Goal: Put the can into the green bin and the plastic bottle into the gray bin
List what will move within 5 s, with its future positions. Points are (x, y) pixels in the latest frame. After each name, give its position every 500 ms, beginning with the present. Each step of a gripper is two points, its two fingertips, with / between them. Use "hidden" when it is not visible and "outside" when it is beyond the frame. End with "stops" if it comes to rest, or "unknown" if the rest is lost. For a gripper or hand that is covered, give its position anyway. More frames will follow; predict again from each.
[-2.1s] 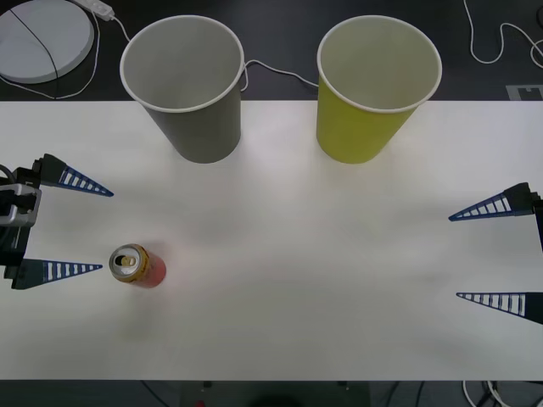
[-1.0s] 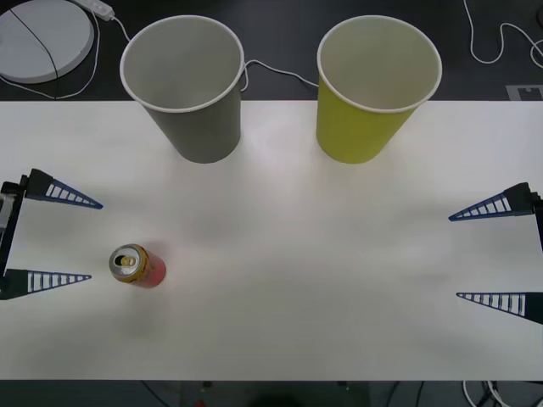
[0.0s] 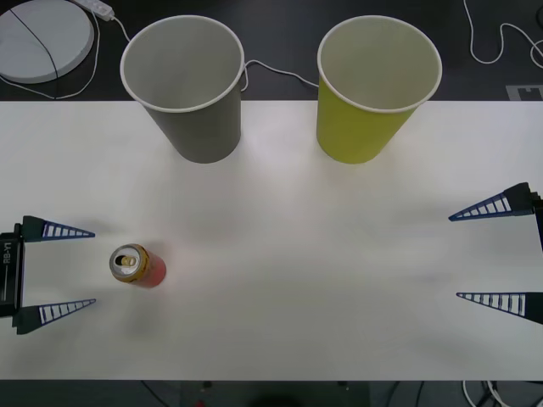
red and gold soda can: (137, 265) (137, 265) (137, 265) (137, 265) (137, 265) (137, 263) (138, 257) (120, 240) (88, 223) (76, 200) (91, 166)
robot's left gripper: (94, 300)/(95, 239) (104, 302)/(100, 244) (129, 300)/(119, 246) (148, 293)/(135, 241) (165, 288)/(150, 238) (163, 274)/(155, 249) (160, 264)/(156, 252) (140, 251)/(138, 239) (108, 232)/(107, 220) (96, 212)/(93, 199) (113, 182)/(111, 167)

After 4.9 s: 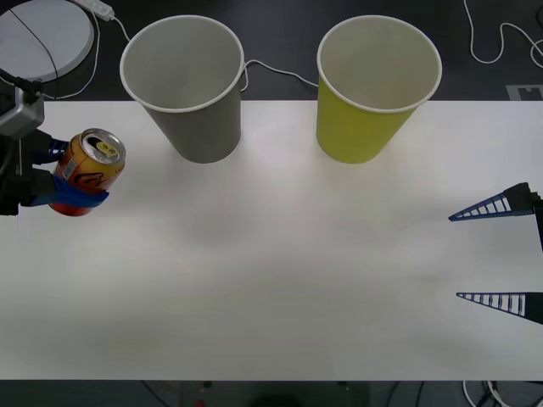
red and gold soda can: (87, 172) (121, 124) (198, 70) (298, 20) (371, 1) (412, 1) (421, 5) (380, 74) (370, 99) (372, 104) (375, 108)
robot's left gripper: (109, 187)/(107, 172) (146, 142)/(143, 128) (220, 93)/(214, 80) (312, 38)/(303, 27) (390, 1)/outside (431, 2)/outside (429, 13)/(417, 2) (428, 35)/outside (410, 13)/outside (301, 13)/outside (220, 66)/(206, 16)

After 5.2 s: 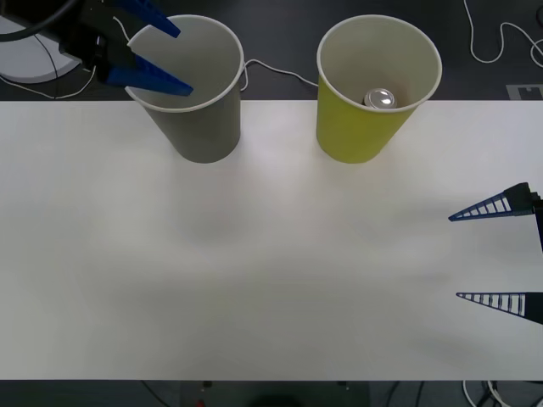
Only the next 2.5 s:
robot's left gripper: (185, 92)/(175, 38) (126, 151)/(120, 88) (104, 200)/(105, 133) (94, 236)/(101, 167) (96, 265)/(107, 197) (113, 271)/(122, 205)

